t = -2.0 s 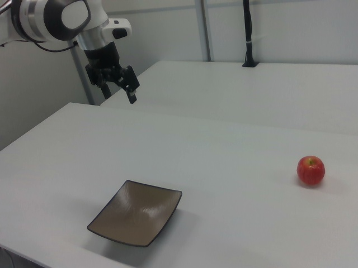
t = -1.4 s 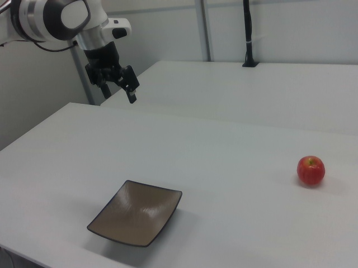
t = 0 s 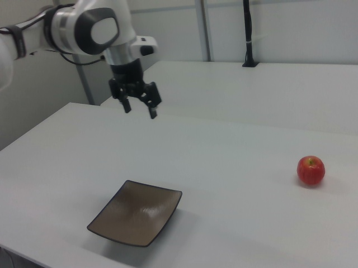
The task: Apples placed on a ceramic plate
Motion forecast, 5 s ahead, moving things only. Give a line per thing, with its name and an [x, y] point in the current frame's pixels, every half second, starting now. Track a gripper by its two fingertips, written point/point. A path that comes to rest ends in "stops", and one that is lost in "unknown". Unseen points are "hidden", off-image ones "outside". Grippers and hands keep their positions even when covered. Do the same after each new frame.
red apple: [311, 170] [311, 170] [311, 170] [311, 170] [311, 170] [311, 170] [311, 170] [312, 170] [312, 170] [311, 151] [270, 141]
gripper: [154, 117]/[130, 113] [202, 109]/[177, 105] [252, 115]/[226, 110] [289, 131]/[263, 124] [309, 150]/[284, 142] [322, 153]/[296, 146] [323, 163]/[297, 155] [326, 168]/[300, 160] [323, 167]/[304, 161] [322, 155]/[303, 150] [296, 114]/[277, 109]

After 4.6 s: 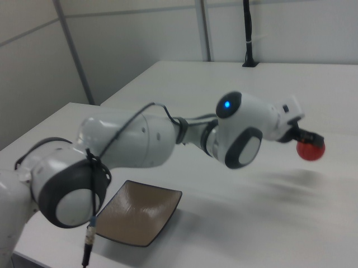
red apple: [310, 147] [258, 139] [205, 131] [159, 131] [141, 161] [128, 187] [133, 195] [138, 202] [137, 204] [135, 206] [134, 208]
gripper: [321, 144]/[301, 139] [285, 107]/[266, 103] [223, 107]/[206, 101] [168, 127]/[149, 122] [142, 160]/[122, 157] [141, 183]/[120, 180] [147, 190]/[126, 188] [150, 195]/[130, 194] [152, 194]/[125, 194] [149, 187]/[121, 186] [136, 139]/[110, 132]

